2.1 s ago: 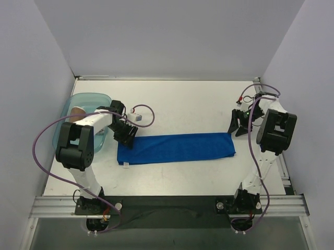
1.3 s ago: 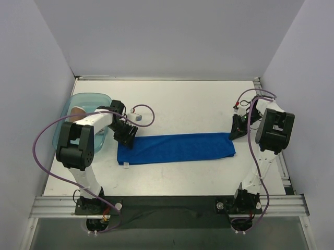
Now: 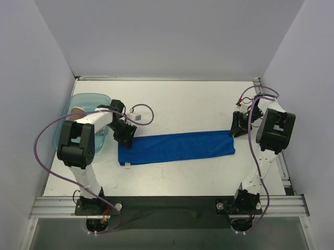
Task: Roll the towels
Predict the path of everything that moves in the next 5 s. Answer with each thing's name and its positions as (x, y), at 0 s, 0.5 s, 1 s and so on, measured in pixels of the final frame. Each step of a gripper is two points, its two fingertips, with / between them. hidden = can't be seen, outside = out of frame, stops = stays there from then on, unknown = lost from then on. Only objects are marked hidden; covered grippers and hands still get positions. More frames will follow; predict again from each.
blue towel: (176, 148) (176, 148) (182, 148) (183, 145) (183, 143) (183, 143) (184, 143) (188, 141) (181, 142) (174, 143) (171, 143)
robot's left gripper: (127, 145)/(131, 147) (129, 140)/(134, 142) (129, 143)/(134, 145) (133, 138)/(139, 140) (130, 133)/(140, 137) (130, 133)/(140, 137) (129, 136)/(139, 140) (130, 140)/(140, 143) (131, 144)/(140, 147) stops
robot's right gripper: (230, 135)/(234, 136) (227, 137)/(229, 137) (229, 150)/(232, 150) (231, 133)/(237, 133) (236, 135)/(244, 137) (233, 139)/(240, 141) (235, 140)/(236, 141) (238, 132)/(239, 132) (218, 132)/(219, 132) (194, 136)/(195, 136) (181, 136)/(182, 136)

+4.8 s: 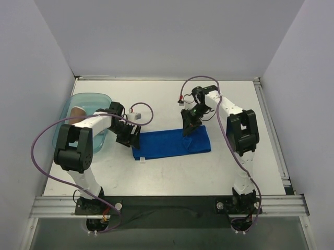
blue towel: (171, 143) (171, 143) (170, 143) (169, 144) (169, 144) (169, 144) (170, 144) (170, 144) (168, 144) (164, 145) (163, 145)
robot's left gripper: (130, 146)/(139, 148) (130, 146)/(139, 148) (131, 146)/(140, 148) (141, 125)/(150, 130) (166, 127)/(170, 132) (177, 138)/(176, 150) (180, 140)/(177, 149) (174, 150)/(174, 151) (173, 150)/(173, 150) (168, 153)/(167, 158) (163, 131)/(164, 136)
robot's right gripper: (183, 136)/(185, 136) (178, 138)/(179, 137) (173, 140)/(177, 140) (192, 121)/(195, 121) (200, 139)/(202, 139) (200, 141)/(202, 141) (200, 141)/(202, 142) (200, 141)/(202, 142) (198, 139)/(203, 141) (198, 133)/(201, 134) (199, 141)/(201, 142)

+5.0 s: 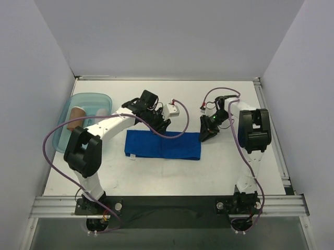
blue towel: (163, 145) (163, 145) (161, 144) (161, 143) (163, 141) (167, 139) (169, 137) (169, 137) (169, 138) (171, 142) (172, 145)
robot's left gripper: (164, 128)/(166, 134) (165, 132)/(166, 135) (162, 129)/(162, 129) (152, 127)/(155, 130) (142, 146)/(144, 148) (156, 122)/(159, 125) (159, 117)/(162, 121) (162, 150)/(164, 158) (168, 162)/(167, 169) (168, 173)/(168, 174) (170, 161)/(170, 162)
robot's right gripper: (199, 140)/(201, 141) (195, 139)/(197, 139) (194, 142)/(195, 142) (193, 134)/(195, 134) (189, 134)/(193, 134) (189, 157)/(192, 158) (190, 144)/(193, 145) (177, 133)/(180, 133) (173, 141)/(176, 141) (175, 146)/(180, 146) (187, 125)/(195, 125)

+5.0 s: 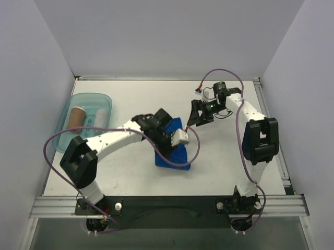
blue towel: (172, 145) (169, 139) (166, 136) (164, 134) (162, 134) (160, 135) stops
robot's left gripper: (170, 157)/(170, 158) (167, 145)/(167, 146) (163, 142)/(163, 143) (160, 140)/(160, 141) (159, 142)/(159, 142) (157, 142)/(157, 143) (154, 141)/(154, 141) (152, 144)/(153, 145) (145, 129)/(148, 132) (151, 144)/(153, 144) (151, 145)/(152, 144)
robot's right gripper: (187, 125)/(196, 125) (187, 129)/(194, 129) (186, 129)/(191, 130) (180, 132)/(183, 133) (179, 138)/(182, 138) (179, 137)/(182, 137) (179, 137)/(182, 138) (177, 139)/(179, 139) (177, 138)/(179, 138) (166, 141)/(168, 142) (165, 146)/(167, 147)

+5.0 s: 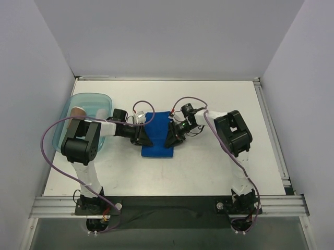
blue towel: (158, 135) (158, 135) (158, 135) (158, 136) (158, 138) (160, 148) (158, 147) (157, 146) (157, 146) (156, 146) (159, 148)
robot's left gripper: (151, 145)/(153, 144) (140, 132)/(146, 137) (148, 150)/(148, 163) (153, 151)/(151, 162) (157, 156)/(156, 159) (155, 167)/(155, 169) (156, 165)/(156, 166) (156, 165)/(156, 165) (156, 165)/(156, 165) (156, 164)/(156, 165) (147, 151)/(148, 152)
robot's right gripper: (165, 146)/(167, 147) (171, 143)/(174, 143) (158, 141)/(161, 142) (157, 147)/(159, 148) (158, 149)/(160, 149) (184, 126)/(188, 126) (190, 156)/(193, 147) (172, 171)/(171, 156) (169, 170)/(168, 159) (168, 164)/(168, 161) (170, 166)/(169, 164)

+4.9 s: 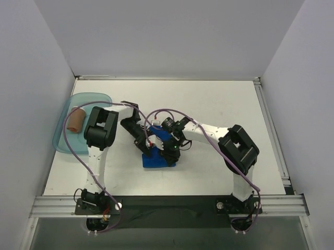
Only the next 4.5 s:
blue towel: (159, 147) (160, 147) (160, 144) (160, 145) (159, 145) (159, 145) (156, 145) (152, 150) (149, 154) (149, 153)
robot's left gripper: (149, 155)/(150, 156) (135, 113)/(137, 117) (127, 123)/(130, 131) (146, 156)/(145, 169) (155, 154)/(153, 164) (154, 161)/(153, 164) (154, 160)/(154, 162) (150, 166)/(150, 167) (148, 168)/(148, 168) (147, 168)/(147, 168)
robot's right gripper: (169, 166)/(168, 163) (172, 166)/(172, 163) (167, 160)/(168, 159) (165, 162)/(165, 162) (165, 162)/(165, 161) (163, 160)/(165, 159) (183, 131)/(185, 129) (185, 148)/(187, 144) (162, 167)/(162, 155) (158, 170)/(157, 162)

